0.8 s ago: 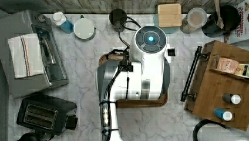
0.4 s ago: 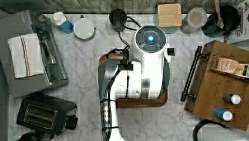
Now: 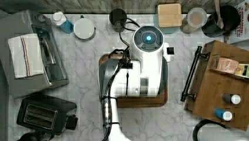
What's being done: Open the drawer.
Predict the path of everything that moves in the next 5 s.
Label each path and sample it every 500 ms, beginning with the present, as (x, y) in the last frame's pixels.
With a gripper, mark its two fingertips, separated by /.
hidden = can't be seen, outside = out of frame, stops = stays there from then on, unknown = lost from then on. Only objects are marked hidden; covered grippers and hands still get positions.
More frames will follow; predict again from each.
gripper: (148, 71)/(133, 58) (156, 61)/(141, 50) (176, 64)/(159, 58) (197, 70)/(181, 63) (203, 68)/(185, 61) (195, 68)/(177, 65) (196, 67)/(179, 61) (202, 74)/(186, 66) (198, 74)/(184, 66) (194, 75)/(179, 68) (192, 75)/(178, 70)

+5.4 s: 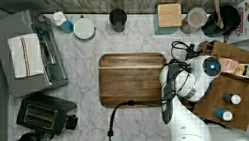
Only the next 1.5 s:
wooden drawer with black handle: (212, 80) (199, 76) (183, 72) (182, 71)
gripper: (187, 74)/(174, 65) (172, 69)/(159, 61) (157, 66)/(145, 58) (156, 65)/(144, 56)

